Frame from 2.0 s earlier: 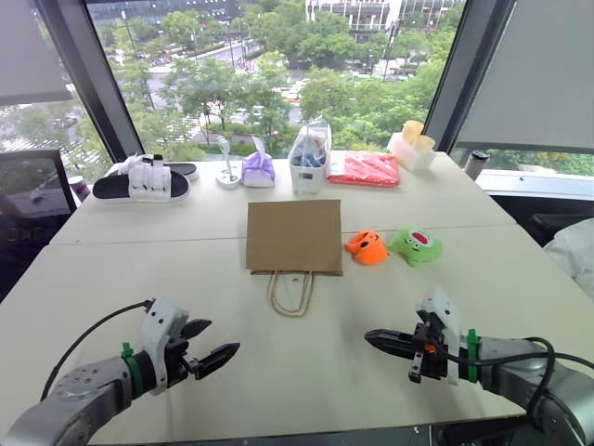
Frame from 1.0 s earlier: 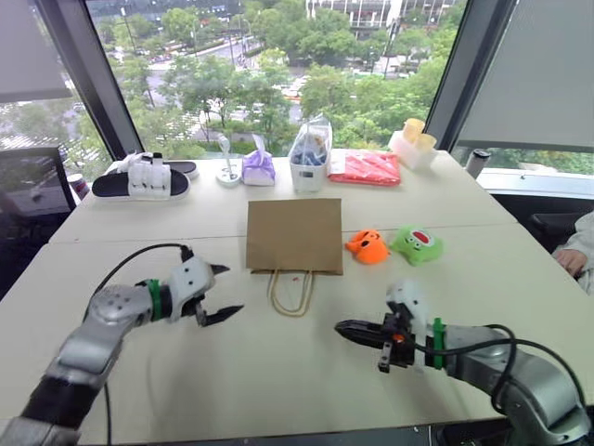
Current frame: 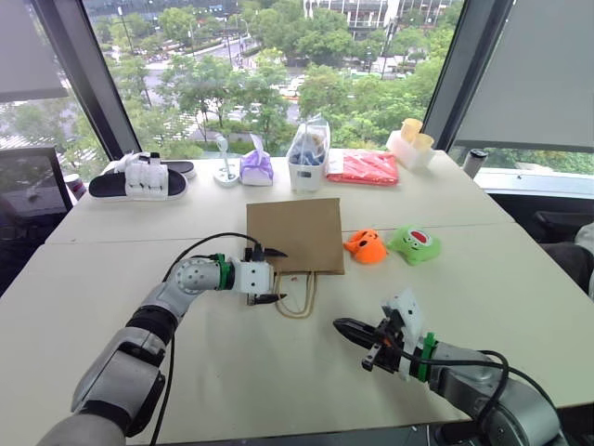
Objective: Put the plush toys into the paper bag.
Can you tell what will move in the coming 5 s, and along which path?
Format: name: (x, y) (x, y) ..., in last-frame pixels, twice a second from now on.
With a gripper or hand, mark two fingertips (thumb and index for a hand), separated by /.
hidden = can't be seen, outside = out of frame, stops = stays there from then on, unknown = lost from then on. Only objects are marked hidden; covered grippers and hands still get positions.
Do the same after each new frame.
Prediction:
brown paper bag: (294, 238) (296, 238) (297, 232) (299, 244) (269, 248) (266, 256) stops
orange plush toy: (368, 247) (368, 247) (358, 245) (358, 245) (358, 245) (358, 245) (358, 244) (359, 243) (359, 242) (358, 226) (314, 247)
green plush toy: (416, 245) (416, 245) (404, 242) stops
left gripper: (288, 256)/(287, 295) (299, 277)/(299, 281) (297, 221)/(298, 225) (309, 223)/(310, 226) (290, 186)/(292, 189) (287, 197)/(289, 200) (288, 203)/(290, 205) (288, 201)/(290, 204) (288, 200)/(290, 203) (293, 206)/(295, 209) (296, 205)/(298, 208)
right gripper: (333, 323)/(335, 321) (329, 321)/(331, 319) (321, 284)/(324, 282) (286, 259)/(289, 256) (285, 273)/(288, 270) (301, 262)/(303, 259) (324, 251)/(328, 244) (338, 249)/(343, 236) (351, 247)/(357, 228) (355, 232)/(363, 221) (313, 254)/(320, 242)

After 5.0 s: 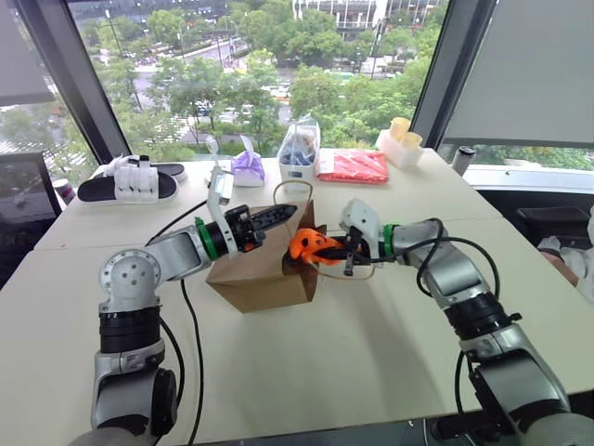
orange plush toy: (314, 247) (293, 258) (282, 252) (277, 250) (276, 250) (276, 249) (278, 250) stops
green plush toy: (404, 242) (404, 242) (404, 242) (402, 241) (400, 237) (382, 233) (334, 235) (297, 261) hidden hidden hidden
left gripper: (296, 205)/(298, 208) (299, 207)/(301, 210) (295, 203)/(297, 206) (290, 198)/(292, 201) (288, 197)/(290, 200) (288, 199)/(290, 202) (292, 201)/(294, 203) (296, 200)/(297, 203) (295, 198)/(297, 201) stops
right gripper: (313, 254)/(320, 242) (286, 264)/(291, 245) (317, 240)/(331, 213) (375, 220)/(397, 201) (391, 235)/(402, 221) (378, 234)/(383, 221) (336, 232)/(342, 223) (294, 261)/(299, 245) (303, 258)/(308, 223) (341, 220)/(362, 201) (358, 245)/(380, 247)
human hand: (551, 255)/(541, 253) (551, 256)/(541, 253) outside outside (549, 254)/(539, 251) (551, 250)/(539, 249) (553, 243)/(538, 247) (554, 242)/(540, 250) (563, 243)/(546, 251) (559, 252)/(548, 256) (552, 255)/(542, 254)

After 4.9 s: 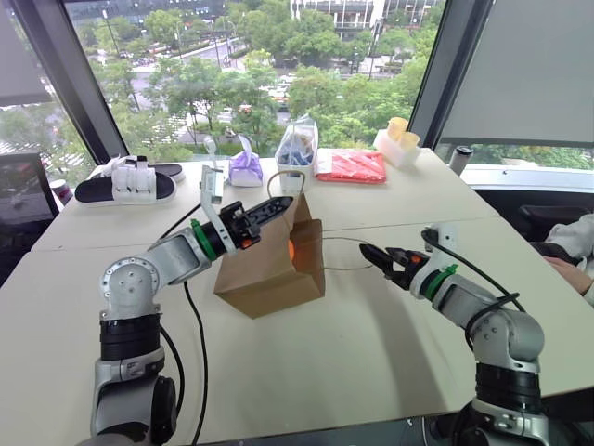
brown paper bag: (272, 260) (273, 261) (320, 237) (322, 253) (319, 260) (318, 260) (325, 261) (327, 261) (326, 265) stops
orange plush toy: (280, 252) (282, 253) (330, 233) (326, 248) (321, 254) (321, 254) (326, 254) (327, 255) (327, 255) (327, 255) hidden
green plush toy: hidden hidden (334, 249) (313, 266) (308, 270) (308, 270) (313, 271) (314, 271) hidden hidden hidden
left gripper: (291, 196)/(293, 199) (294, 198)/(296, 200) (302, 178)/(304, 181) (295, 191)/(297, 194) (295, 190)/(302, 192) (246, 217)/(255, 218) (244, 245)/(259, 249) (274, 250)/(294, 264) (285, 266)/(307, 291) (292, 269)/(318, 295) (301, 275)/(329, 301)
right gripper: (359, 245)/(385, 248) (354, 245)/(360, 244) (381, 164)/(384, 162) (366, 183)/(368, 181) (361, 196)/(370, 197) (360, 263)/(378, 258) (339, 286)/(345, 282) (323, 277)/(326, 275) (313, 277)/(316, 274) (309, 274)/(311, 271) (305, 271)/(308, 269)
human hand: (554, 258)/(544, 256) (543, 244)/(534, 246) (537, 237)/(527, 239) (537, 236)/(528, 237) (537, 236)/(528, 238) (534, 237)/(525, 239) (542, 244)/(533, 245) (543, 245)/(535, 246) (543, 245)/(535, 246) (543, 245)/(535, 246) (539, 231)/(536, 243)

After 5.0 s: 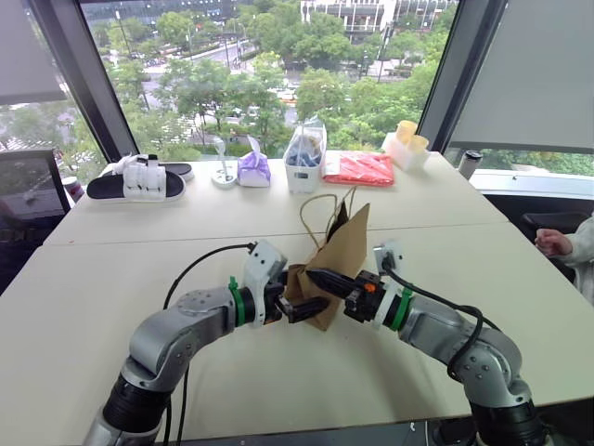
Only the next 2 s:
brown paper bag: (327, 267) (342, 274) (348, 266) (341, 260) (341, 260)
left gripper: (301, 275)/(329, 301) (313, 282)/(316, 286) (309, 250)/(312, 253) (295, 247)/(298, 256) (289, 233)/(300, 271)
right gripper: (305, 271)/(308, 269) (306, 275)/(309, 272) (351, 290)/(354, 287) (350, 309)/(353, 307) (344, 306)/(347, 303)

